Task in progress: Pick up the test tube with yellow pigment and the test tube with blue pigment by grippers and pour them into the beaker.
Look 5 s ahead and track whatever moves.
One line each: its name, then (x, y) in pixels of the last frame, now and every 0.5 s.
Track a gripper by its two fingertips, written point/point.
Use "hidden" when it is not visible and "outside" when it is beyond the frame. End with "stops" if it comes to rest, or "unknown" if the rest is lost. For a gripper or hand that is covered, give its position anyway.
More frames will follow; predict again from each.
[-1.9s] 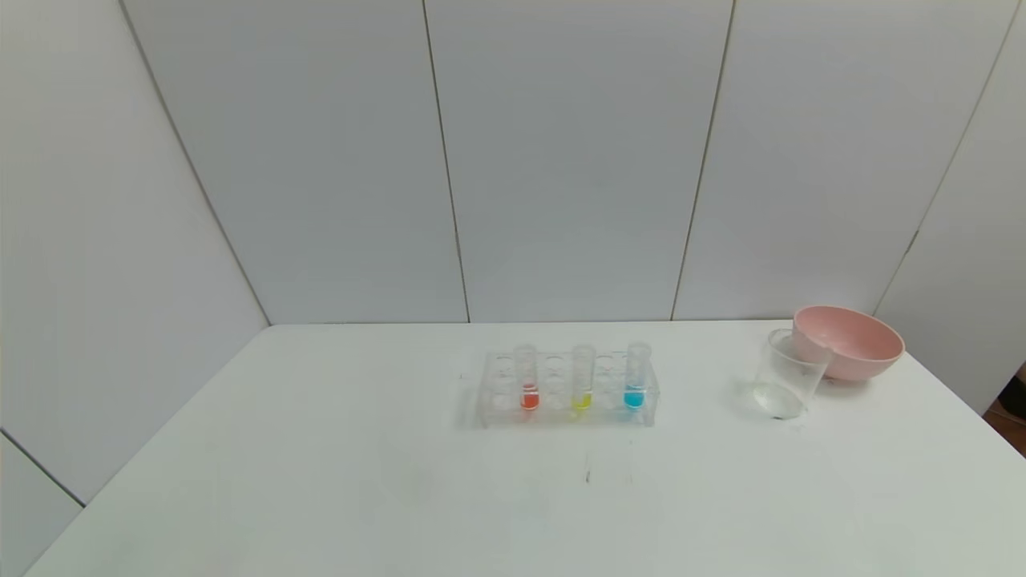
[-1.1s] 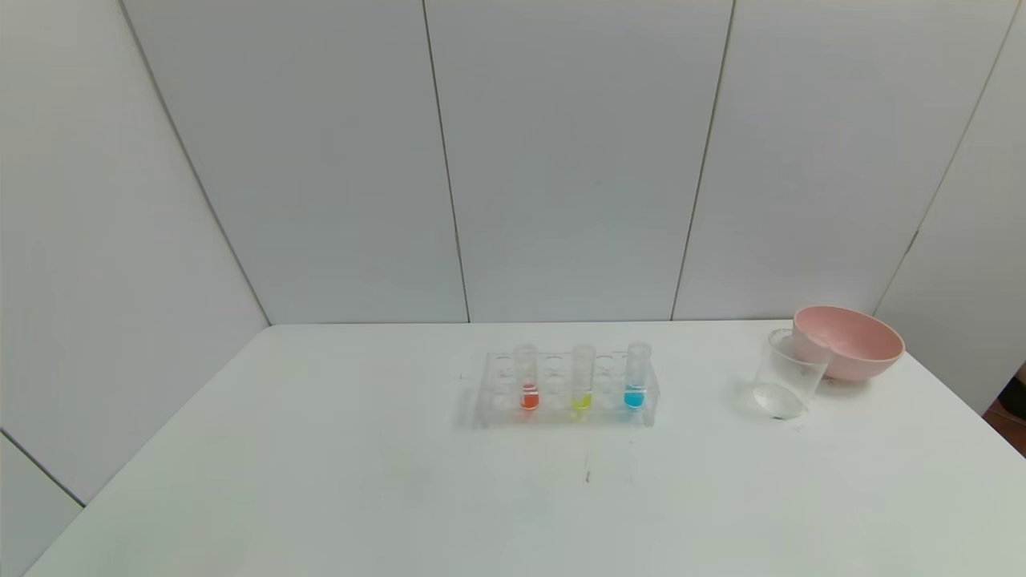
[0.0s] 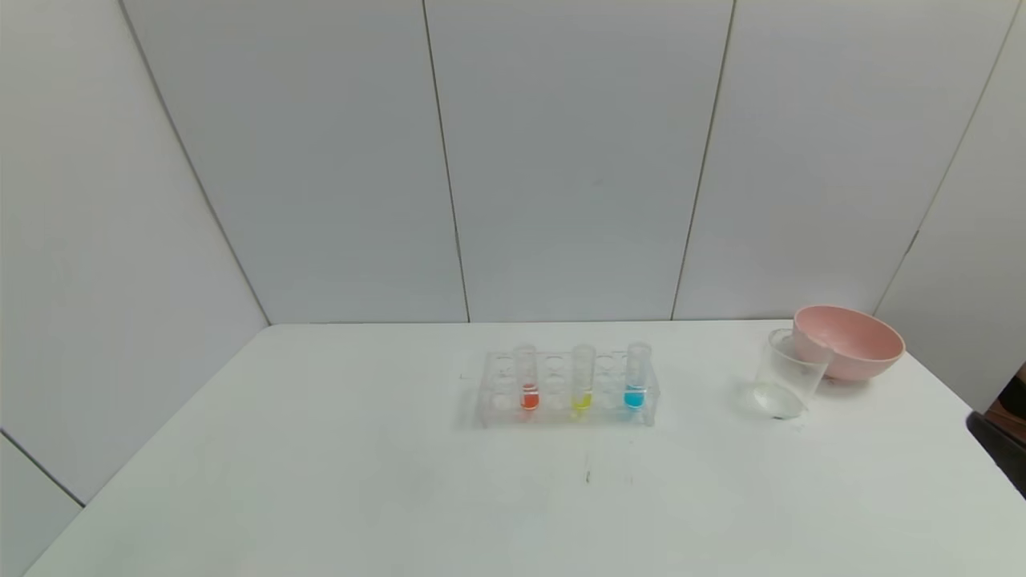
robot's right gripper: (1001, 432)/outside (831, 371)/(926, 368) (674, 367)/(773, 361) (566, 396)/(660, 388) (545, 405)/(630, 399) (537, 391)/(615, 384) (536, 370)/(609, 364) (538, 367)/(608, 361) (556, 366)/(590, 364) (564, 364)/(583, 363) (567, 332)/(588, 331)

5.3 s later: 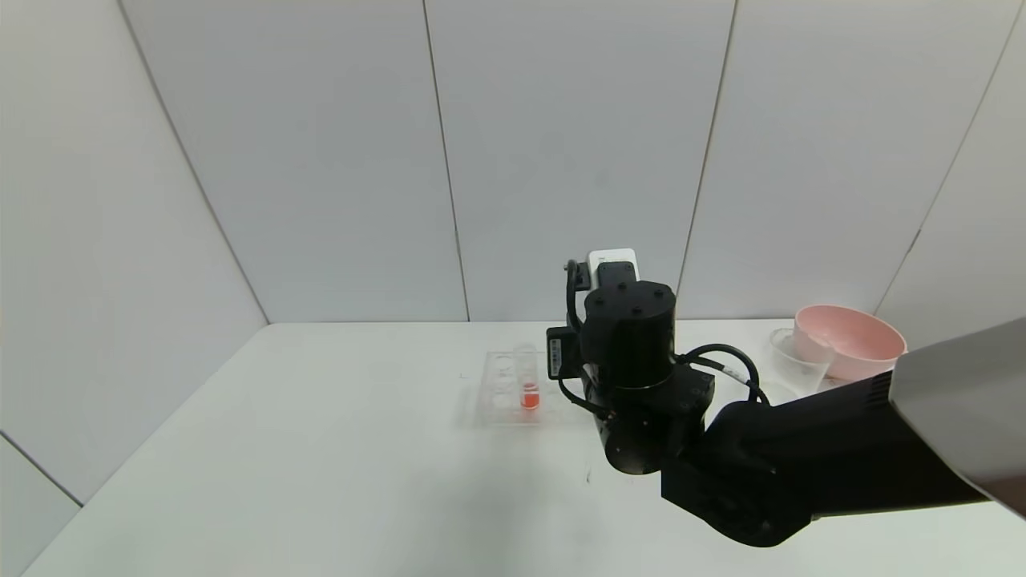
test tube with yellow pigment: hidden hidden (656, 344) (752, 357) (828, 368) (866, 350) (869, 329) (878, 321) (884, 320) (883, 327) (875, 328)
robot's right gripper: (572, 312)/(594, 310) (581, 308)/(603, 305) (638, 332)/(659, 325) (755, 344)/(772, 335) (826, 364)/(838, 354) (866, 339)/(876, 328) (857, 313)/(867, 302) (868, 313)/(876, 301) (870, 312)/(874, 297) (865, 326)/(867, 309) (846, 330)/(846, 313)

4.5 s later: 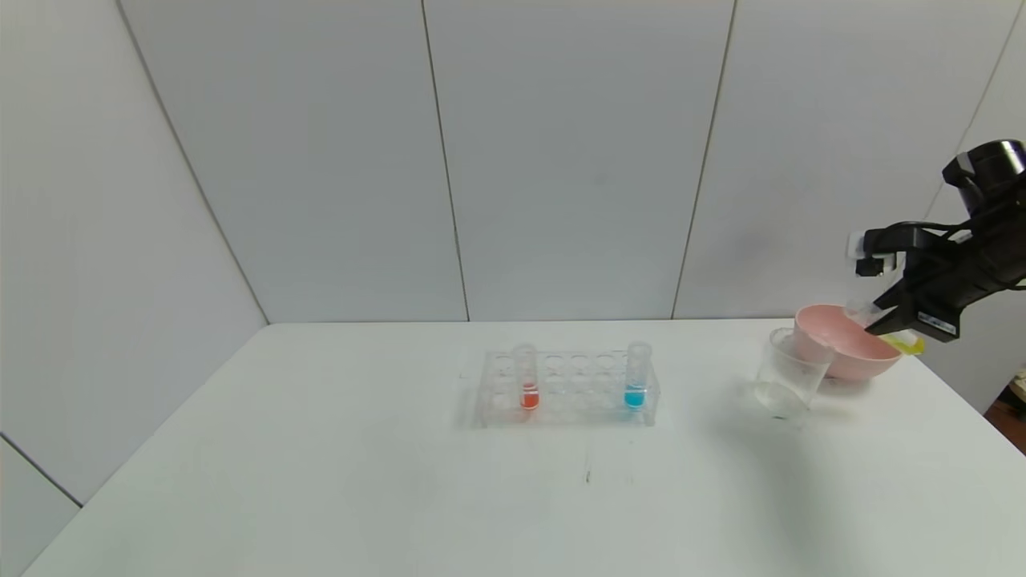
test tube with yellow pigment: (883, 327) (876, 328) (868, 329) (862, 330) (864, 324) (867, 319) (868, 313) (871, 307) (872, 301) (869, 297) (853, 297)
robot's right gripper: (867, 325)/(869, 309) (846, 329)/(847, 313) (842, 335)/(842, 317) (843, 333)/(842, 316) (847, 326)/(845, 308) (856, 323)/(853, 305) (860, 319)/(856, 301) (860, 314)/(855, 296) (869, 310)/(863, 291) (862, 306)/(856, 288) (826, 302)/(827, 284)

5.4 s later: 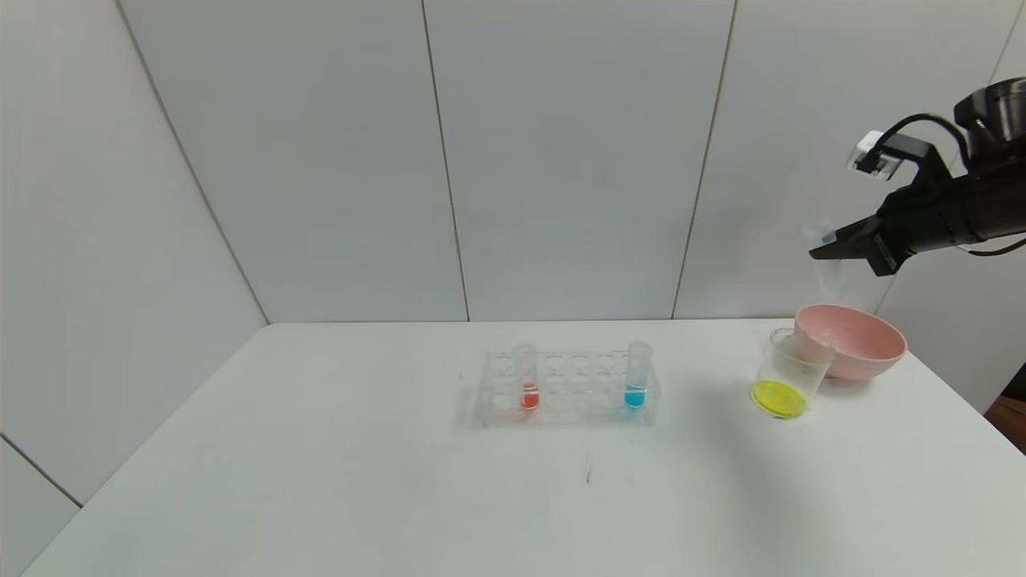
test tube with yellow pigment: (826, 261) (862, 230) (933, 244) (900, 256) (856, 277) (840, 315) (834, 342) (835, 343) hidden hidden (835, 343)
robot's right gripper: (816, 248)/(826, 237) (860, 209)/(874, 204) (935, 228)/(952, 226) (900, 245)/(916, 243) (857, 266)/(872, 265) (839, 280)/(864, 278) (816, 271)/(857, 266) (769, 264)/(820, 257) (747, 298)/(814, 289) (722, 351)/(809, 344) (670, 393)/(760, 388)

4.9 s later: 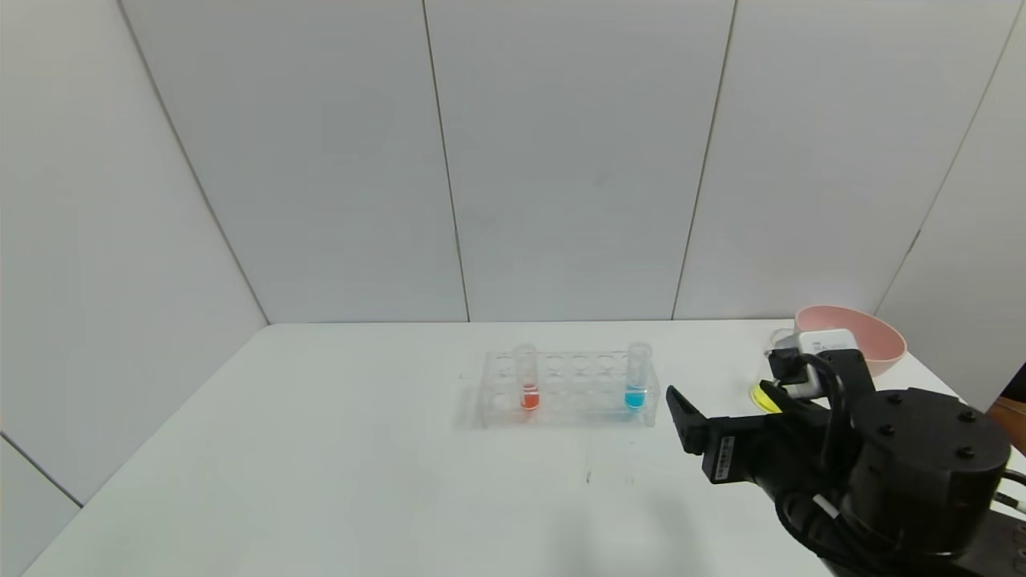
test tube with blue pigment: (636, 378) (636, 378) (636, 378) hidden hidden hidden hidden hidden hidden hidden (727, 346)
robot's right gripper: (675, 388)/(765, 382) (633, 422)/(722, 418) (622, 415)/(706, 415) (609, 372)/(685, 371) (602, 356)/(674, 353) (623, 354)/(655, 353) (634, 350)/(652, 349) (640, 318)/(661, 316) (640, 304)/(660, 302) (648, 303)/(669, 301) (722, 321)/(739, 315)

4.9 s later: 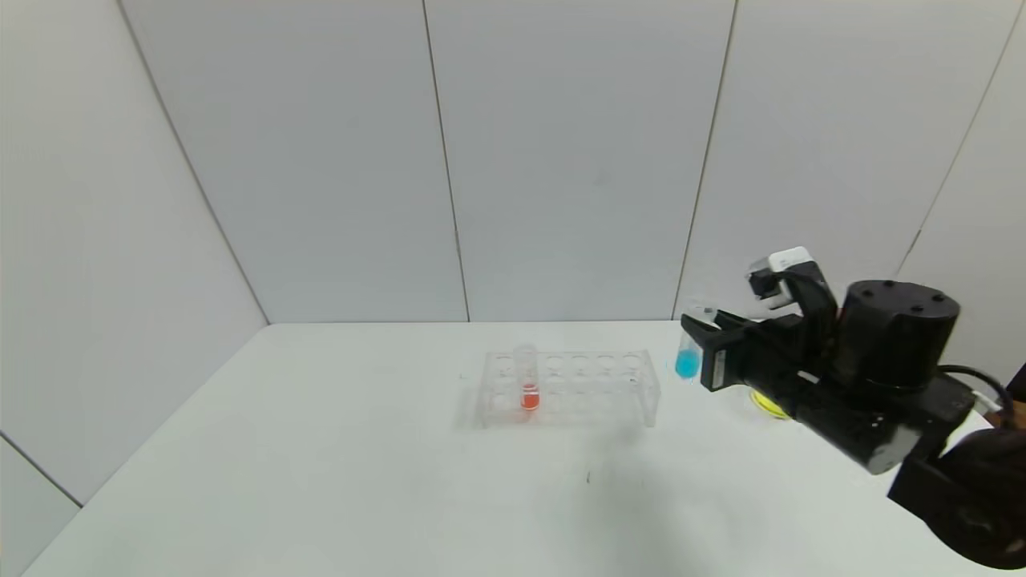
test tube with blue pigment: (694, 340) (819, 363) (900, 365) (918, 353) (906, 342) (894, 332) (881, 326) (871, 325) (873, 322) (874, 314) (875, 304)
robot's right gripper: (691, 316)/(709, 311) (822, 338)/(835, 331) (908, 345)/(918, 335) (917, 328)/(922, 315) (897, 312)/(901, 300) (871, 308)/(874, 294) (855, 320)/(856, 305) (843, 322)/(843, 305) (848, 322)/(846, 304) (856, 318)/(853, 300) (851, 315)/(845, 298)

